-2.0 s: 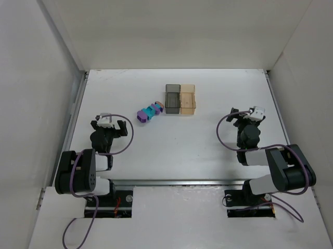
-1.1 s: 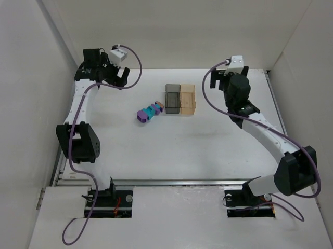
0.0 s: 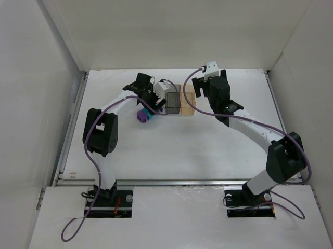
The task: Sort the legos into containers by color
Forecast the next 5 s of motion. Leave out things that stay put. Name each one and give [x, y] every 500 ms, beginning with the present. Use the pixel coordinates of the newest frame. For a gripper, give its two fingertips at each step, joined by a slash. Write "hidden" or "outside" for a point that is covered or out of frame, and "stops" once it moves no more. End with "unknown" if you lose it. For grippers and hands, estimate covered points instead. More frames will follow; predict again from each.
purple lego with orange print: [160, 106] [160, 106] [159, 105] [153, 95] [161, 98] [163, 96] [163, 96] [175, 89] [175, 96] [176, 101] [176, 101]
small teal square lego: hidden hidden [157, 106] [150, 96] [158, 99] [159, 98] [158, 99] hidden [151, 108] [152, 108] hidden
purple lego brick: hidden hidden [154, 108] [146, 99] [155, 100] [154, 99] [153, 101] [151, 111] [148, 112] [149, 112] [153, 109]
teal rounded lego: [150, 112] [150, 112] [149, 111] [139, 102] hidden hidden hidden hidden [143, 117] [144, 116] [147, 114]
teal long lego: [147, 114] [147, 114] [144, 112] [134, 105] hidden hidden hidden hidden [138, 121] [139, 120] [143, 119]
purple rounded lego: [142, 116] [142, 116] [138, 114] [127, 107] hidden hidden hidden hidden [133, 124] [134, 123] hidden
robot's left gripper: [150, 101]/[158, 112] [150, 107]/[155, 113] [151, 110]/[154, 113] [138, 93]/[141, 99] [149, 99]/[151, 106] [149, 99]/[152, 106] [148, 101]/[151, 107] [142, 110]/[146, 116] [141, 111]/[145, 116] [142, 110]/[146, 115] [146, 108]/[150, 113]
robot's right gripper: [199, 84]/[217, 78] [199, 84]/[217, 78] [197, 86]/[215, 80] [181, 85]/[195, 75] [168, 101]/[171, 93] [164, 102]/[167, 99] [161, 101]/[163, 99] [174, 89]/[177, 88] [172, 94]/[176, 96] [168, 92]/[177, 94] [153, 106]/[156, 102]

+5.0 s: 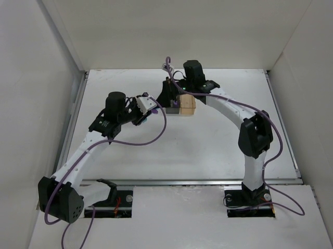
small teal square lego: hidden hidden hidden [174, 100] [187, 96] [190, 99] stops
purple lego brick: [153, 109] [154, 109] [154, 110] [152, 115] [152, 115] [153, 115] [155, 110] [155, 106] [158, 105] [173, 92] [171, 103]
robot's left gripper: [146, 108]/[150, 113] [147, 107]/[150, 113] [147, 107]/[150, 113] [144, 114]/[148, 119] [144, 114]/[147, 119] [145, 113]/[149, 119] [148, 109]/[151, 114] [148, 106]/[152, 111] [149, 104]/[152, 110] [146, 112]/[150, 117] [146, 112]/[150, 117]
robot's right gripper: [153, 106]/[156, 102] [153, 107]/[156, 104] [154, 106]/[156, 105] [176, 93]/[179, 95] [184, 94]/[193, 97] [167, 98]/[177, 94] [155, 110]/[158, 107] [154, 108]/[154, 106] [155, 105]/[156, 104] [179, 87]/[183, 89] [171, 95]/[183, 97]

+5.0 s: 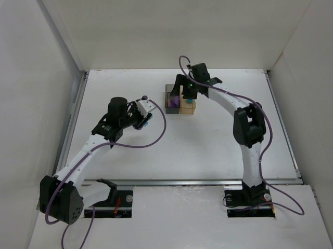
teal rounded lego: [149, 116] [150, 116] [154, 106] [159, 109] [159, 108] [158, 107] [157, 104] [158, 103] [160, 102] [176, 88] [188, 100]
teal long lego: [144, 122] [146, 121] [150, 114] [154, 116] [154, 115] [154, 114] [154, 109] [153, 106] [154, 104] hidden hidden
purple rounded lego: [138, 125] [139, 125] [144, 117] [148, 120] [148, 119] [148, 119] hidden hidden hidden hidden hidden
robot's left gripper: [146, 112]/[150, 117] [147, 111]/[151, 116] [153, 102]/[156, 107] [159, 105]/[160, 110] [159, 104]/[160, 109] [159, 105]/[160, 110] [155, 99]/[160, 116] [147, 94]/[157, 113] [149, 99]/[153, 105] [149, 104]/[152, 109] [147, 111]/[150, 116]
robot's right gripper: [171, 95]/[182, 98] [164, 94]/[172, 91] [158, 110]/[160, 104] [160, 109]/[161, 98] [160, 112]/[161, 103] [158, 114]/[158, 108] [158, 112]/[160, 108] [156, 102]/[159, 100] [155, 101]/[158, 99] [166, 92]/[170, 92] [185, 100]/[192, 101]

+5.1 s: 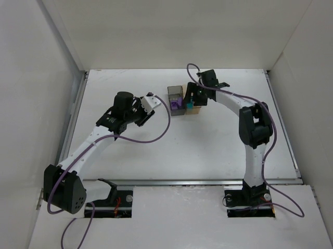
teal long lego: hidden [155, 115] [158, 113] [158, 114] [157, 113] [159, 110] [168, 101] [188, 89] [189, 98] stops
purple rounded lego: hidden hidden [153, 117] [153, 118] [153, 117] hidden [151, 117] [147, 118] [155, 108] [170, 99] [176, 99]
robot's left gripper: [147, 111]/[150, 116] [154, 114]/[156, 119] [159, 111]/[160, 117] [158, 112]/[159, 118] [159, 111]/[160, 117] [156, 109]/[158, 119] [154, 113]/[156, 119] [149, 113]/[151, 119] [152, 105]/[155, 109] [173, 90]/[177, 92] [177, 93]/[182, 95]
robot's right gripper: [184, 102]/[194, 105] [173, 95]/[183, 85] [164, 121]/[165, 108] [161, 120]/[162, 112] [158, 119]/[158, 113] [158, 119]/[159, 113] [165, 111]/[166, 106] [186, 93]/[190, 91] [189, 94]/[201, 92] [198, 91]/[209, 91] [202, 91]/[213, 93]

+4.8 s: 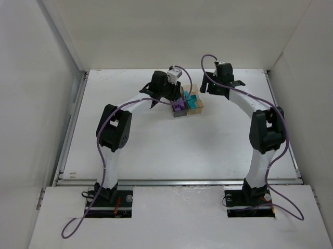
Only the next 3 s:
robot's left gripper: [177, 93]/[181, 95] [173, 91]/[183, 96] [167, 88]/[178, 92] [152, 84]/[165, 88] [137, 82]/[150, 87] [87, 100]/[107, 101] [82, 118]/[102, 115]
robot's right gripper: [201, 90]/[212, 91] [203, 98]/[213, 100] [202, 106]/[211, 109] [200, 107]/[209, 110] [204, 100]/[213, 103] [263, 69]/[281, 81] [275, 81]/[292, 95]

